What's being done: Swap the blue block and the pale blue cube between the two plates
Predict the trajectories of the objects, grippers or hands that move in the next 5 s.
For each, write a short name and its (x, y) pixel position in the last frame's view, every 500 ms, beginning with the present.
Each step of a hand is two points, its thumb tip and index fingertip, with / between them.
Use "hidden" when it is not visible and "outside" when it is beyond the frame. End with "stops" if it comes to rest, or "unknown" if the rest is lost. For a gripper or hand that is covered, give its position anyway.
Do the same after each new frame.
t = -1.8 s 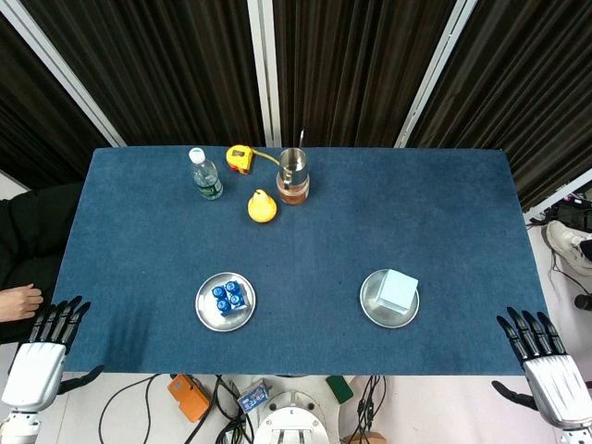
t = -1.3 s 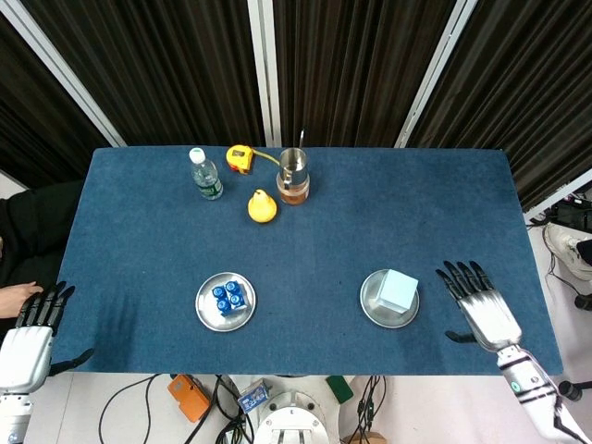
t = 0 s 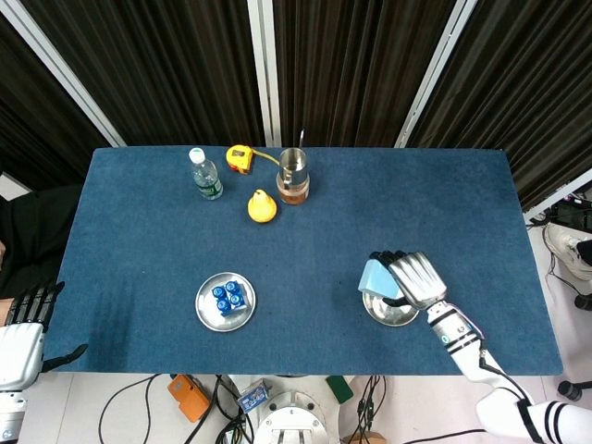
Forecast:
pale blue cube: (379, 280) (323, 267) (300, 263) stops
blue studded block: (229, 298) (229, 298) (229, 298) (229, 298) (229, 298) (229, 298) (229, 299) (236, 299) (277, 314) (302, 324) (305, 323)
left robot hand: (87, 346)/(64, 282) (83, 345)/(59, 282) (92, 347)/(70, 284) (142, 349)/(133, 285) (215, 343)/(222, 281) (230, 330)/(242, 272) (227, 325)/(240, 276) (239, 317)/(245, 277) (282, 331)/(287, 293) (314, 349)/(327, 300) (323, 331)/(340, 271)
right robot hand: (384, 300)/(371, 256) (332, 288)/(310, 242) (328, 293)/(303, 240) (394, 321)/(380, 262) (476, 357)/(476, 294) (479, 358)/(477, 294) (481, 359)/(480, 294) (481, 359)/(481, 293) (481, 357)/(481, 291) (483, 354)/(484, 289) (486, 354)/(487, 288)

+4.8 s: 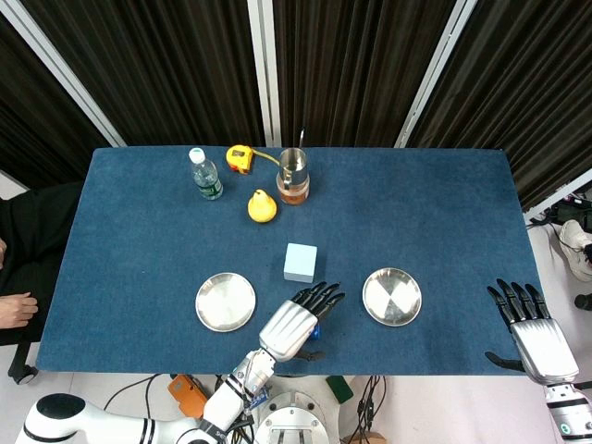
pale blue cube: (300, 263) (300, 263) (300, 263) (293, 267) (252, 283) (217, 292) stops
blue studded block: (305, 323) (305, 323) (305, 323) (305, 323) (305, 323) (305, 323) (305, 323) (305, 323) (305, 323) (325, 307) (388, 284)
left robot hand: (325, 355)/(344, 295) (320, 295)/(333, 234) (309, 288)/(321, 234) (305, 288)/(311, 245) (266, 302)/(268, 265) (230, 313)/(233, 272) (216, 321)/(228, 260) (144, 327)/(137, 264) (132, 327)/(121, 263) stops
right robot hand: (486, 353)/(487, 288) (487, 354)/(487, 288) (489, 355)/(490, 289) (489, 356)/(490, 289) (486, 358)/(486, 291) (471, 359)/(468, 293) (418, 354)/(403, 290) (321, 353)/(295, 296) (304, 341)/(289, 300) (326, 325)/(312, 286) (385, 304)/(376, 262)

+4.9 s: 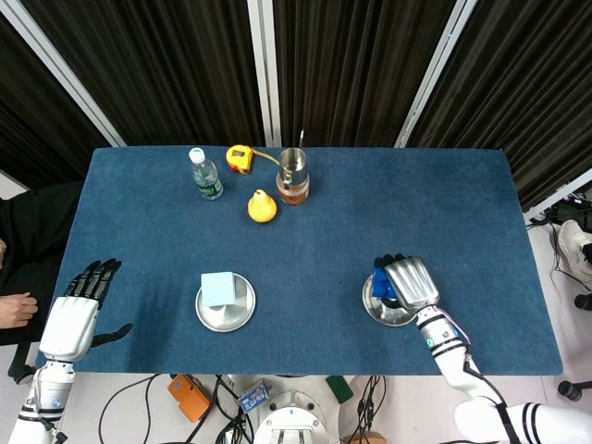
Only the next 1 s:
left robot hand: (131, 326)/(121, 262) (130, 325)/(118, 261) (107, 345)/(89, 282)
right robot hand: (383, 302)/(376, 262) (392, 313)/(377, 260) (452, 339)/(446, 280)

